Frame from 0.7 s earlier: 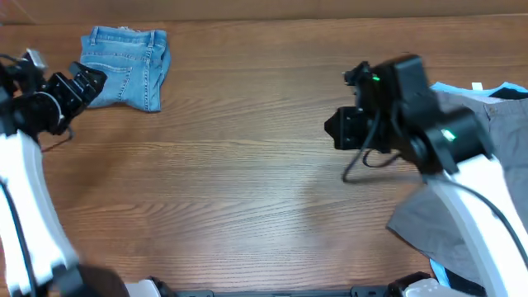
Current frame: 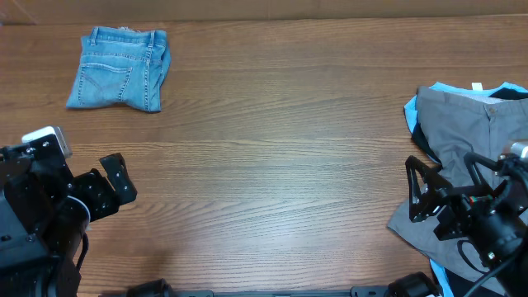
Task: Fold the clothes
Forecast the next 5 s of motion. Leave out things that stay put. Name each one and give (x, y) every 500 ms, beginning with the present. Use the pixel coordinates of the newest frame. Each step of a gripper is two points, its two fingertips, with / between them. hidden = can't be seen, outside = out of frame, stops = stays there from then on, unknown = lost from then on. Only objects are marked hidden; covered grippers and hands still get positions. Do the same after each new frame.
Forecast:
robot's left gripper: (64, 178)/(120, 157) (62, 178)/(119, 156) (62, 178)/(119, 156) (62, 178)/(119, 156) (62, 178)/(119, 156) (62, 178)/(119, 156) (65, 177)/(122, 156) (103, 126)/(159, 122) (136, 174)/(183, 177) (145, 174)/(188, 174) (144, 174)/(187, 174)
robot's right gripper: (407, 156)/(462, 151) (404, 174)/(460, 171) (421, 136)/(479, 140) (388, 159)/(431, 160) (377, 162)/(415, 162) (371, 166)/(409, 167) stops

